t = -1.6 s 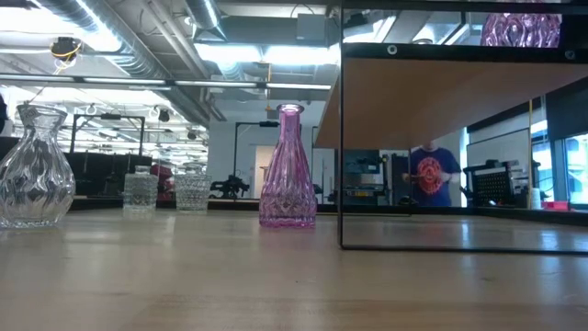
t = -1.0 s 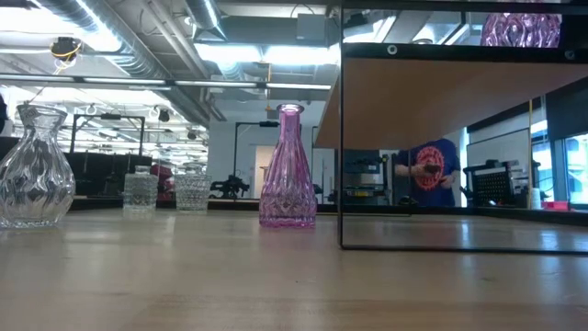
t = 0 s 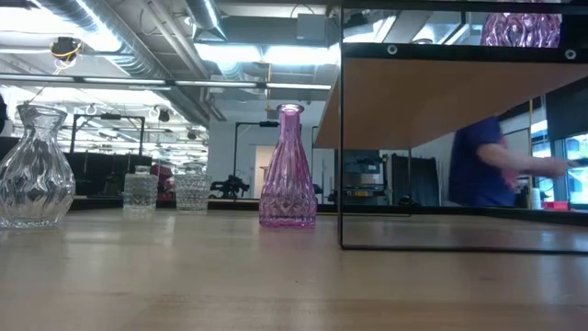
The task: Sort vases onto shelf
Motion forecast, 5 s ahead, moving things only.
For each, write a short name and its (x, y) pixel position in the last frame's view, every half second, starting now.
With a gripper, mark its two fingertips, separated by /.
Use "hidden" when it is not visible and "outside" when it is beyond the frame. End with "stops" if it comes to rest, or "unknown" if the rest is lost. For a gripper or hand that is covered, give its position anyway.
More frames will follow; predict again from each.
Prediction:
robot's left gripper: outside outside outside outside outside outside outside (271, 104)/(275, 94) (286, 116)/(296, 97) (283, 132)/(291, 121) (280, 117)/(287, 106)

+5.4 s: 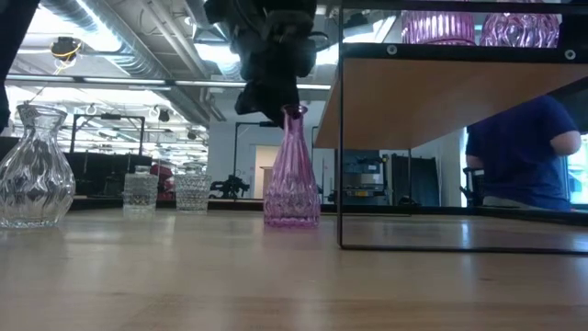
pink tapered glass vase: (292, 170) (265, 105) (293, 51) (329, 11) (349, 10) (360, 9) (366, 8) stops
clear bulbous glass vase: (35, 168) (35, 168) (35, 168) (35, 168) (35, 168) (35, 168) (35, 168) (35, 168) (35, 168) (35, 168) (93, 129)
robot's left gripper: (280, 139)/(286, 130) (251, 72)/(252, 70) outside outside outside outside outside outside outside (51, 72)/(54, 68) (36, 126)/(38, 122)

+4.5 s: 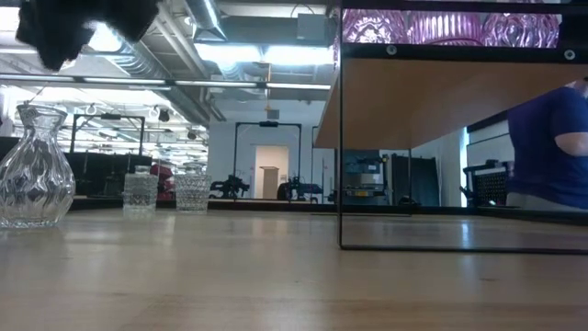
clear bulbous glass vase: (35, 168) (93, 129) (152, 90) (253, 61) (308, 74) (323, 81) (328, 90) (330, 88) (333, 86) stops
robot's left gripper: (51, 72)/(54, 68) (36, 126)/(38, 122) (74, 83)/(74, 82) (244, 12)/(244, 11) (290, 49)/(290, 48) (308, 50)/(309, 49) (312, 59)/(313, 58) stops

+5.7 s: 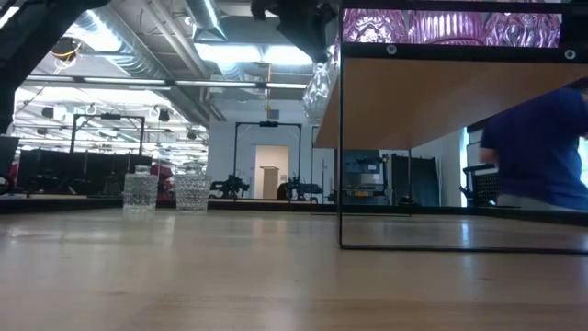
clear bulbous glass vase: (323, 93) (337, 97) (338, 97) (339, 97) (342, 96) stops
robot's left gripper: (323, 61)/(317, 61) (337, 69)/(331, 69) (337, 70)/(332, 70) (341, 65)/(336, 67) (341, 63)/(336, 66) (335, 41)/(332, 45) (262, 13)/(266, 6) outside outside outside outside

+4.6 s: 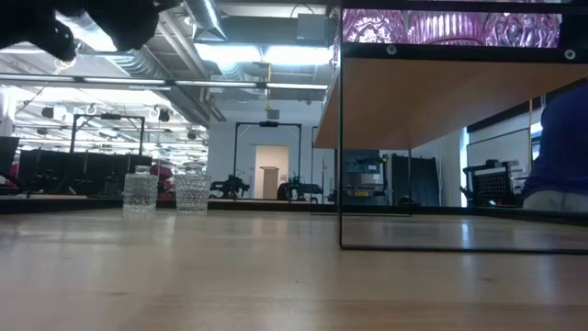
teal glass vase: hidden (0, 138) (177, 79) (253, 62) (276, 30) (299, 2) hidden hidden hidden hidden hidden
robot's left gripper: outside outside (171, 23)/(172, 21) (236, 55)/(237, 54) (242, 19)/(242, 17) outside outside outside outside outside outside
robot's right gripper: outside outside outside outside outside outside outside outside outside outside outside/(435, 3)

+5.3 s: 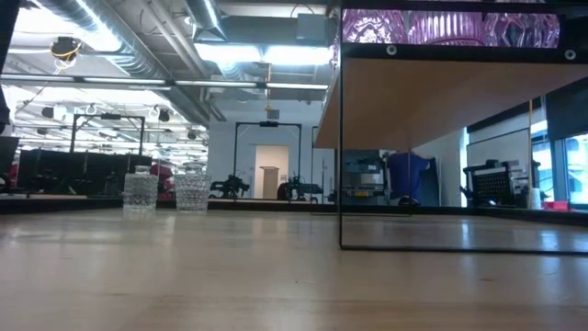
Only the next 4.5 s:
robot's left gripper: outside outside outside outside outside outside outside outside (307, 70)/(311, 64) (310, 98)/(314, 92)
robot's right gripper: (455, 27)/(472, 44) (461, 78)/(479, 89) (450, 88)/(463, 99) (434, 97)/(438, 113) (424, 99)/(426, 118) (432, 98)/(434, 118) (420, 96)/(424, 116) (407, 96)/(409, 117) (405, 94)/(407, 114) (405, 91)/(406, 112)

